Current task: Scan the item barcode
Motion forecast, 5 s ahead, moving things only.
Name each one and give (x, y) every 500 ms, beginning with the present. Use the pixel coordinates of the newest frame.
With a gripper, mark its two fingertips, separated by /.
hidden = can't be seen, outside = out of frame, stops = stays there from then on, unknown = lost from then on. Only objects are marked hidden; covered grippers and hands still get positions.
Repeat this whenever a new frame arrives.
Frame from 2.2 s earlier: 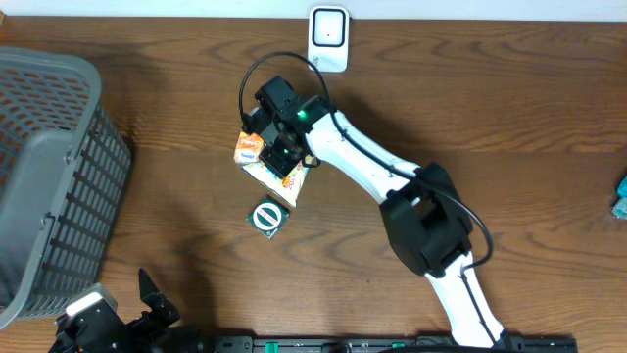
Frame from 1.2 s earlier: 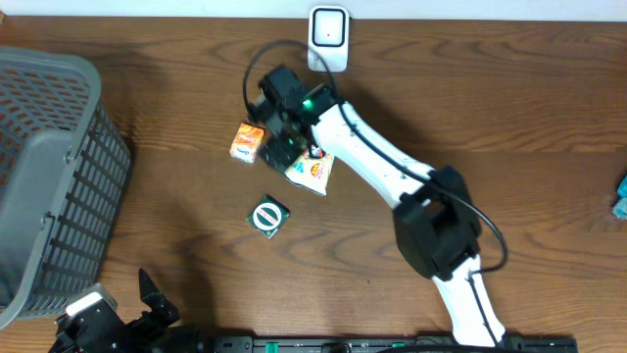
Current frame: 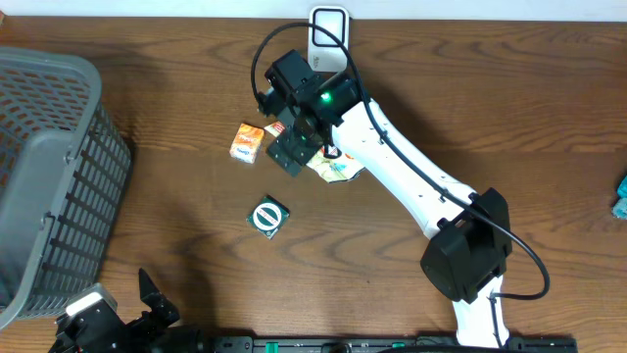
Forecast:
pale yellow snack bag: (315, 140) (315, 142) (317, 145) (318, 148) (314, 164) (300, 186) (285, 198) (297, 195) (335, 196) (375, 200) (374, 195)
robot's right gripper: (282, 160)/(316, 126) (300, 174)/(330, 143) (297, 164)/(327, 135) (321, 162)/(321, 162) (313, 185)/(313, 185) (309, 206)/(309, 206) (287, 215)/(287, 215) (278, 206)/(278, 206) (356, 203)/(356, 203) (371, 207)/(371, 207) (371, 213)/(371, 213)

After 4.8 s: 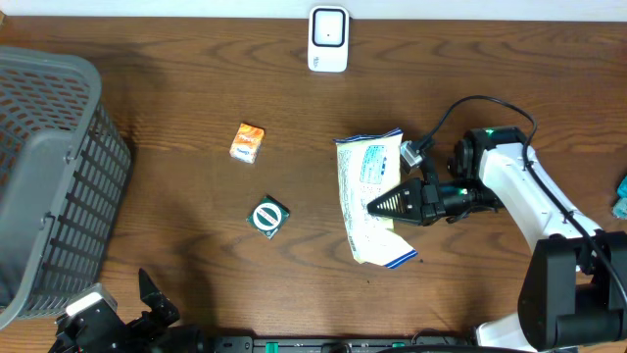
pale yellow snack bag: (372, 198) (371, 172) (352, 81) (336, 23) (322, 18) (440, 59) (590, 110) (604, 127) stops
robot's right gripper: (369, 209)/(369, 209) (370, 195)/(370, 195) (345, 97)/(345, 97) (331, 24)/(331, 24) (316, 15)/(316, 15) (423, 28)/(423, 28) (594, 102)/(595, 102) (589, 45)/outside (378, 32)/(423, 41) (264, 122)/(292, 99) (238, 141)/(256, 114)

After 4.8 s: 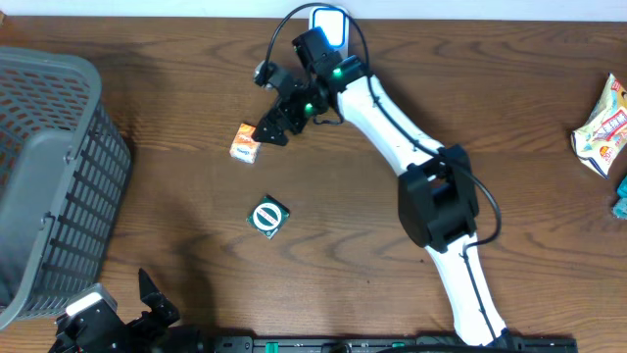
small orange packet: (247, 143) (247, 143) (244, 144) (292, 142) (339, 140) (361, 178) (374, 210) (366, 156) (352, 59) (332, 31) (324, 7)
robot's right gripper: (252, 137)/(271, 110) (233, 144)/(252, 119) (250, 138)/(251, 136) (274, 143)/(274, 143) (353, 137)/(353, 137) (374, 151)/(374, 151) (390, 223)/(390, 223) (380, 136)/(380, 136) (369, 46)/(369, 46) (341, 30)/(341, 30) outside

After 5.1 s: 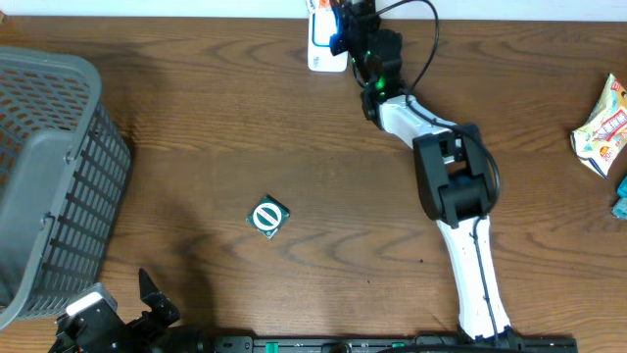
small orange packet: (322, 2) (334, 0) (425, 45) (536, 101) (547, 105) stops
dark green box with white circle: (267, 217) (267, 217) (267, 217) (267, 217) (267, 217) (267, 217) (267, 217) (267, 217) (267, 217) (277, 222) (308, 215)
robot's right gripper: outside outside outside (549, 101)/(549, 101) (543, 36)/(586, 56) (338, 77)/(366, 81) (256, 188)/(305, 184) (239, 192)/(282, 210) (247, 209)/(287, 229) (268, 214)/(290, 223) (295, 215)/(318, 218)

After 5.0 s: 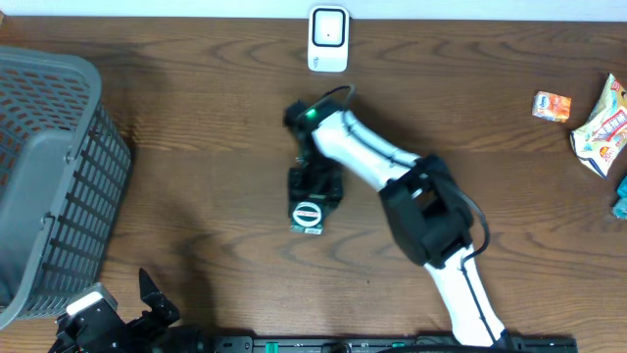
dark green box with white circle: (308, 215) (340, 207) (347, 204) (353, 201) (353, 133) (339, 61) (335, 21) (376, 28) (416, 34) (528, 131) (551, 151)
robot's right gripper: (295, 215)/(318, 218) (324, 202)/(345, 214) (319, 201)/(340, 212) (330, 196)/(351, 202) (340, 109)/(363, 107) (332, 39)/(356, 38) outside (317, 10)/(340, 6) (429, 36)/(455, 35) (535, 131)/(562, 141) (534, 111)/(576, 138)

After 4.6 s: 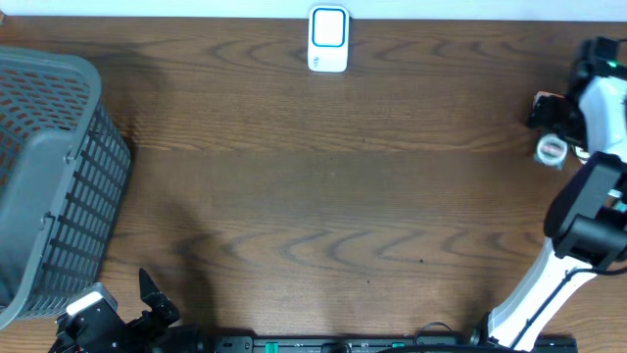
robot's left gripper: (86, 307)/(143, 273) (86, 307)/(143, 273) (86, 307)/(143, 273) (86, 307)/(143, 273) (86, 307)/(143, 273) (86, 307)/(143, 273) (86, 307)/(143, 273) (86, 307)/(143, 273) (86, 307)/(143, 273) (86, 307)/(143, 273) (120, 249)/(177, 234)
robot's right gripper: (540, 127)/(584, 146) (530, 96)/(572, 123) (529, 77)/(584, 103) (532, 144)/(597, 166) (509, 154)/(573, 159) (477, 187)/(537, 181) (470, 193)/(522, 197) (466, 197)/(516, 201) stops

